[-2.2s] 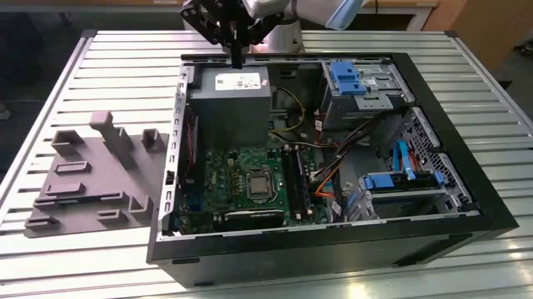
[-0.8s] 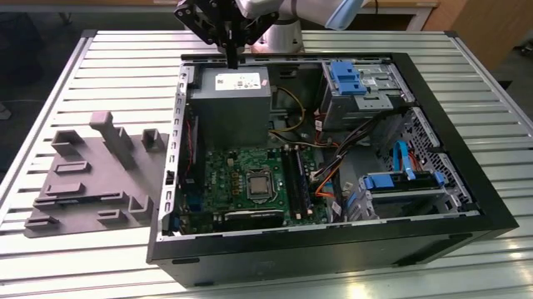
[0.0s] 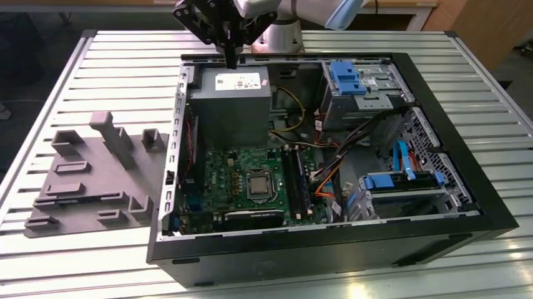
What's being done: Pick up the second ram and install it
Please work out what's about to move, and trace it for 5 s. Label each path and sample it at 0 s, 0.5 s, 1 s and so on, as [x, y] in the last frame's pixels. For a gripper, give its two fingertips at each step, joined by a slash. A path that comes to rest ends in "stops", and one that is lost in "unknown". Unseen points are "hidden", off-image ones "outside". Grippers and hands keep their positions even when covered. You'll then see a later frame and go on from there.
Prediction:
gripper: [232, 67]/[232, 67] [231, 67]/[231, 67] [226, 68]/[226, 68] [225, 68]/[225, 68] [224, 68]/[224, 68] [223, 68]/[223, 68] [222, 68]/[222, 68] [221, 68]/[221, 68] [221, 68]/[220, 68] [219, 68]/[218, 68] [216, 68]/[216, 68]

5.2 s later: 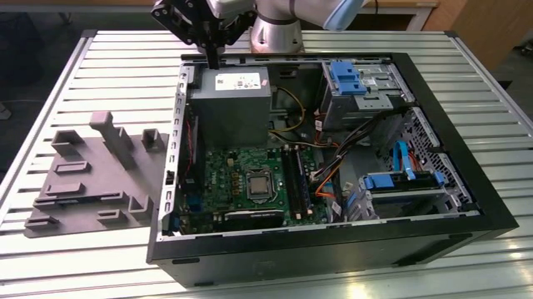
gripper: [215, 68]/[215, 68] [209, 68]/[209, 68] [203, 68]/[203, 68] [200, 68]/[200, 68] [198, 68]/[197, 68] [194, 69]/[194, 69] [191, 69]/[191, 69] [189, 69]/[188, 69] [186, 69]/[186, 69] [182, 69]/[182, 69] [179, 69]/[179, 69]

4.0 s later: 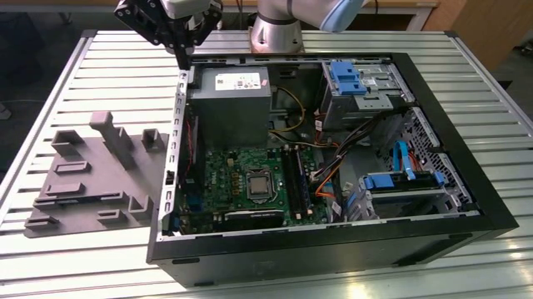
gripper: [186, 69]/[186, 69] [182, 69]/[182, 69] [179, 69]/[179, 69] [176, 69]/[176, 69] [173, 69]/[173, 69] [170, 69]/[170, 69] [168, 69]/[167, 69] [165, 69]/[165, 69] [163, 70]/[162, 70] [161, 70]/[161, 70] [158, 70]/[158, 70]

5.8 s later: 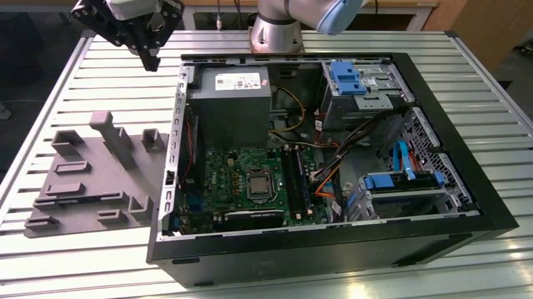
gripper: [153, 70]/[152, 70] [150, 71]/[149, 71] [148, 71]/[147, 71] [145, 71]/[144, 71] [141, 71]/[141, 71] [138, 72]/[138, 72] [135, 72]/[134, 72] [131, 72]/[130, 72] [127, 72]/[127, 72] [123, 72]/[123, 72] [120, 73]/[119, 73]

